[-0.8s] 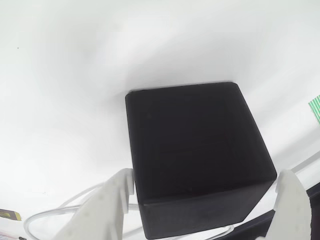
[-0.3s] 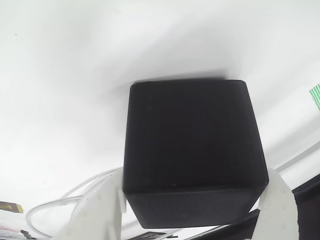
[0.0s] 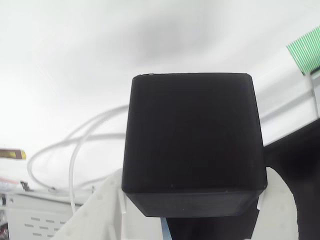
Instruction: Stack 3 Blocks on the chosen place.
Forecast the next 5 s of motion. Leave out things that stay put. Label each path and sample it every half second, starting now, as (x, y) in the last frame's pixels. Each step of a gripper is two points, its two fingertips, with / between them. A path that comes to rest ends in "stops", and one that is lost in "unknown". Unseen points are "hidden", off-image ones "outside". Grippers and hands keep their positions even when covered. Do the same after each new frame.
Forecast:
black cube: (194, 143) (194, 143) (193, 136) (193, 134) stops

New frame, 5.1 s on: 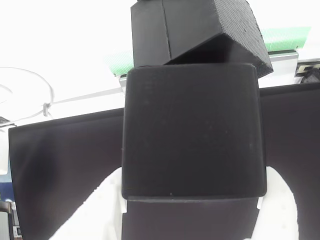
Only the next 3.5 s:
black cube: (193, 133) (198, 109) (201, 94) (82, 0) (0, 80) (162, 126) (207, 136) (252, 145)
white gripper: (125, 169)/(266, 168) (130, 169)/(282, 169) (130, 169)/(286, 170) (130, 170)/(178, 168) (130, 170)/(158, 171) stops

